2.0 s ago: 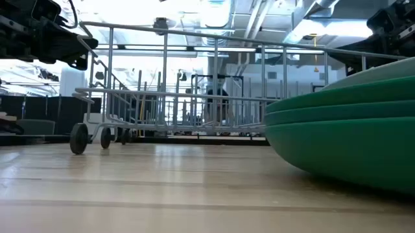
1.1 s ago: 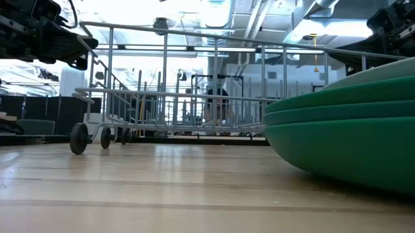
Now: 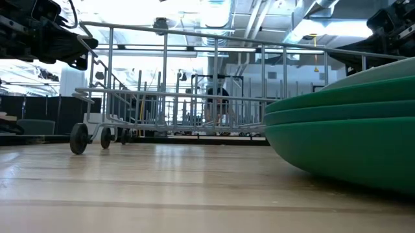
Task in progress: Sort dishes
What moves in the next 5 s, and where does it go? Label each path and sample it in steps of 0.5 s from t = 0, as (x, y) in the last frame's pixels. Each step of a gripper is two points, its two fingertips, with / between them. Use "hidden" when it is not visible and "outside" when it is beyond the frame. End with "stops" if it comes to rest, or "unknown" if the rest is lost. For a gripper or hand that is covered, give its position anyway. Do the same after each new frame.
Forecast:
robot's left gripper: (95, 48)/(95, 48) (95, 48)/(95, 48) (95, 48)/(95, 48) (95, 48)/(95, 48) (95, 48)/(95, 48) (95, 48)/(95, 48) (96, 48)/(96, 48) (102, 43)/(102, 43) outside outside outside
robot's right gripper: (310, 65)/(309, 65) (310, 65)/(309, 65) (309, 62)/(308, 63) (312, 30)/(312, 30) outside outside outside outside outside outside outside

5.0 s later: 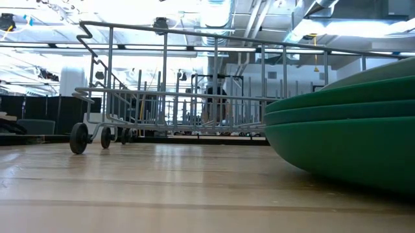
pale green plate: (379, 81) (379, 81) (381, 82) (383, 82) (383, 82) (398, 75) (396, 81) (392, 73) (390, 30) (393, 22) hidden
green plate: (350, 107) (350, 107) (350, 107) (350, 107) (350, 107) (370, 99) (379, 99) stops
dark teal plate: (350, 126) (350, 126) (350, 126) (350, 126) (350, 126) (369, 121) (377, 121) stops
green plate: (350, 152) (350, 152) (350, 152) (350, 152) (350, 152) (370, 151) (379, 150) stops
robot's right gripper: outside outside outside outside outside outside (405, 94)/(405, 94) (385, 91)/(385, 91) (369, 66)/(369, 66) (365, 62)/(365, 62) (344, 1)/(344, 1)

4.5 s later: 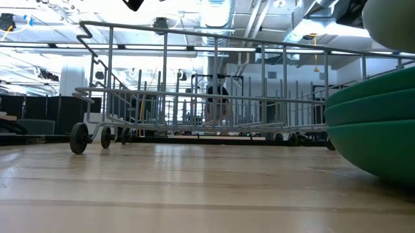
robot's left gripper: outside outside outside (163, 2)/(163, 2) outside outside outside outside outside outside outside
robot's right gripper: (365, 62)/(365, 62) (344, 1)/(344, 1) outside outside outside outside outside outside outside outside outside

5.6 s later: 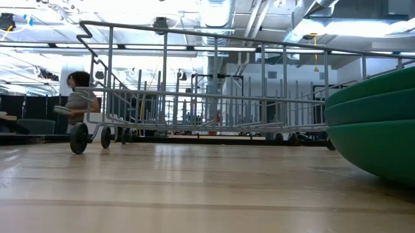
pale green plate: hidden hidden hidden hidden (195, 2) (195, 2) (195, 1) (199, 2) (204, 2) (207, 4) (220, 9)

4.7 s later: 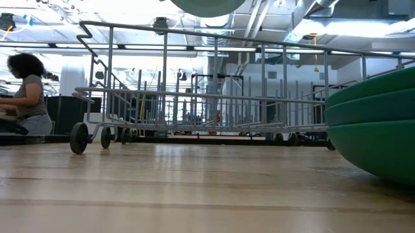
pale green plate: (207, 5) (228, 12) (229, 8) (227, 8) hidden hidden hidden hidden hidden hidden hidden
robot's left gripper: outside outside (133, 5)/outside (142, 11)/(145, 4) (145, 25)/(148, 21) (147, 25)/(149, 21) (148, 23)/(151, 19) (150, 22)/(153, 18) (153, 32)/(156, 29) (158, 40)/(161, 40) (159, 38)/(163, 37)

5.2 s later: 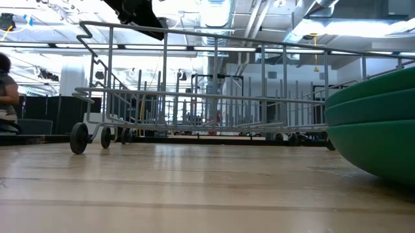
pale green plate: hidden hidden hidden hidden hidden hidden hidden (235, 13) hidden hidden (181, 7)
robot's left gripper: (160, 36)/(163, 35) (160, 36)/(163, 35) (160, 36)/(163, 35) (160, 36)/(163, 35) (160, 36)/(163, 35) (160, 36)/(163, 35) (161, 34)/(165, 33) (163, 32)/(167, 30) (154, 20)/(159, 18) (147, 19)/(151, 16) (145, 23)/(149, 20)

